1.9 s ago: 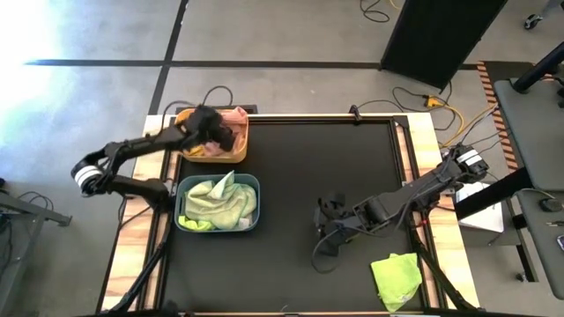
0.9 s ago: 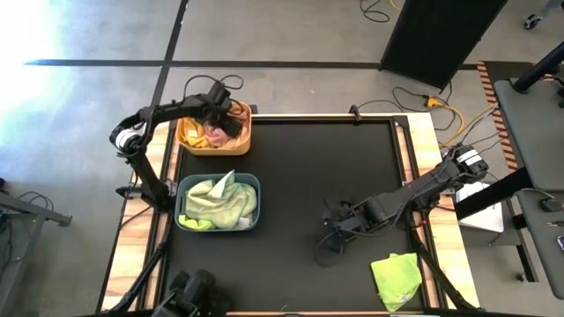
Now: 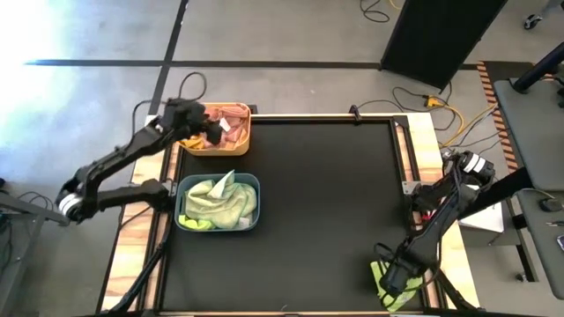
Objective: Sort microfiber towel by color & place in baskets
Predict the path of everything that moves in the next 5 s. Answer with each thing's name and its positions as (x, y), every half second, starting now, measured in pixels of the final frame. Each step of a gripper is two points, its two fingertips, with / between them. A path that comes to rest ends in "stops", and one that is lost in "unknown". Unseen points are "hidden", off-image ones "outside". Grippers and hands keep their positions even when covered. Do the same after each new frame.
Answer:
lime green microfiber towel: (397, 281) (346, 245) (331, 226) (330, 224) (332, 224) (338, 223) (338, 217) (306, 203) (251, 202) (236, 200) (238, 204)
left gripper: (219, 131)/(209, 115) (225, 152)/(221, 140) (251, 177)/(253, 165) (281, 207)/(287, 194) (314, 223)/(320, 209) (328, 227)/(333, 212) (329, 218)/(330, 213) (294, 208)/(295, 204) (238, 205)/(238, 201) (224, 204)/(225, 201) (233, 210)/(235, 203)
right gripper: (382, 271)/(384, 267) (346, 229)/(349, 225) (321, 218)/(325, 211) (326, 236)/(337, 220) (338, 240)/(353, 227) (341, 243)/(354, 228) (338, 240)/(350, 224) (333, 225)/(342, 207) (326, 212)/(337, 189) (325, 216)/(335, 194) (321, 215)/(329, 193)

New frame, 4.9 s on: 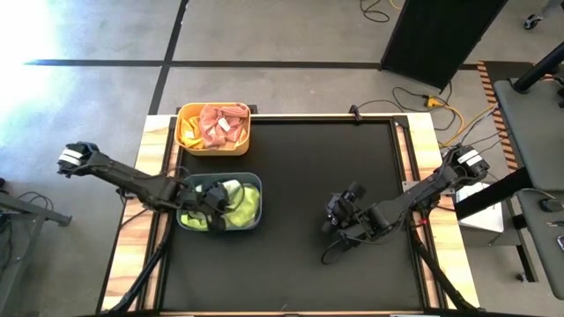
left gripper: (233, 211)/(234, 207) (235, 204)/(235, 191) (238, 199)/(236, 183) (239, 197)/(237, 182) (233, 206)/(234, 193) (233, 201)/(234, 190) (228, 193)/(229, 187) (224, 194)/(224, 188) (224, 197)/(225, 192) stops
right gripper: (323, 217)/(333, 195) (313, 208)/(317, 188) (310, 197)/(313, 180) (318, 185)/(322, 169) (360, 171)/(361, 161) (365, 175)/(366, 169) (357, 178)/(358, 175) (354, 180)/(355, 177) (352, 183)/(353, 181) stops

